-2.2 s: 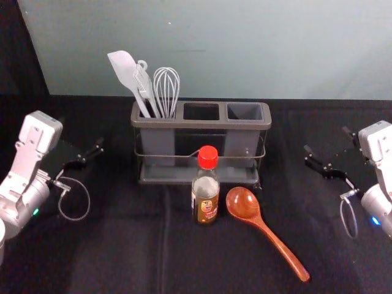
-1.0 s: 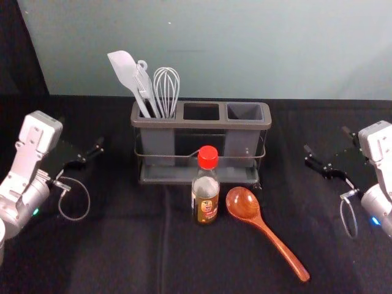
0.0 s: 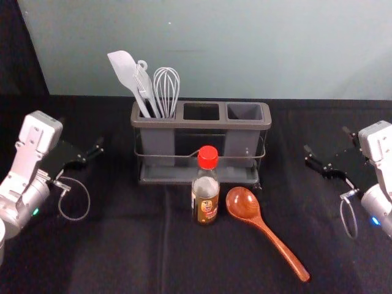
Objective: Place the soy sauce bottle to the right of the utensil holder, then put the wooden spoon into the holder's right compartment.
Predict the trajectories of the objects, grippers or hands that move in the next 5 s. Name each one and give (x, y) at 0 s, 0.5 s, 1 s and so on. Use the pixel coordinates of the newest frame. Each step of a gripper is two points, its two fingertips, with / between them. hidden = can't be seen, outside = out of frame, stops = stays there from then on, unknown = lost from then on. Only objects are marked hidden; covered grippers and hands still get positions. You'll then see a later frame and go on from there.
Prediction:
robot's right gripper: (306, 150)/(342, 132) (306, 150)/(342, 132) (306, 150)/(342, 132) (306, 150)/(342, 132) (306, 150)/(342, 132) (310, 154)/(346, 135) (312, 185)/(348, 161) (269, 203)/(301, 175) (208, 196)/(238, 164) (188, 177)/(219, 147) (187, 169)/(217, 145)

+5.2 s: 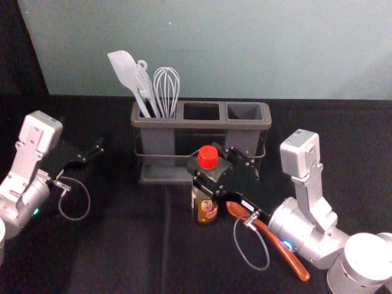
soy sauce bottle with red cap: (206, 187) (210, 183) (246, 168) (258, 159) (271, 150) (284, 142) (281, 143) stops
robot's right gripper: (188, 168)/(212, 149) (197, 160)/(209, 150) (238, 142)/(252, 133) (293, 129)/(307, 123) (290, 117)/(303, 112) (281, 115)/(294, 110) (278, 115)/(295, 109) (284, 102)/(317, 90) (259, 150)/(293, 127) (238, 213)/(267, 187) (238, 214)/(267, 188)

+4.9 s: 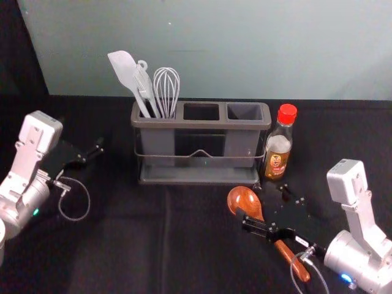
wooden spoon: (264, 228) (264, 228) (264, 228) (264, 228) (264, 228) (264, 228) (264, 228) (264, 228) (265, 228) (268, 221) (273, 205)
robot's right gripper: (238, 214)/(267, 188) (238, 213)/(267, 188) (244, 223)/(274, 199) (237, 221)/(266, 198) (227, 213)/(256, 192) (225, 211)/(254, 191) (227, 211)/(256, 192) (228, 213)/(257, 193) (226, 213)/(255, 192) (230, 209)/(255, 192) (234, 198)/(258, 176)

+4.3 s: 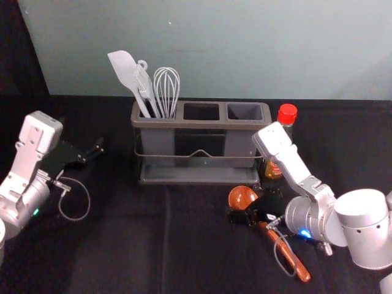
wooden spoon: (265, 227) (271, 211) (277, 195) (293, 170) (292, 170) (288, 152) (269, 105) (261, 62) (265, 44) (253, 62) (251, 78)
robot's right gripper: (229, 213)/(253, 195) (231, 202)/(256, 182) (240, 174)/(267, 151) (265, 144)/(298, 123) (264, 144)/(296, 123) (260, 128)/(291, 105) (230, 80)/(260, 59) (241, 31)/(276, 15) (247, 13)/outside (233, 28)/(269, 11) (228, 44)/(262, 25)

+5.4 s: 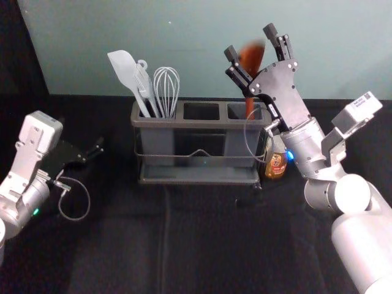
wooden spoon: (250, 94) (247, 116) (242, 115) (238, 115) stops
robot's right gripper: (228, 50)/(264, 29) (238, 45)/(279, 24) (256, 46)/(299, 25) (293, 40)/(339, 22) (329, 38)/(378, 25) (323, 72)/(367, 62) (313, 109)/(351, 91) (310, 117)/(347, 97) (311, 121)/(347, 103) stops

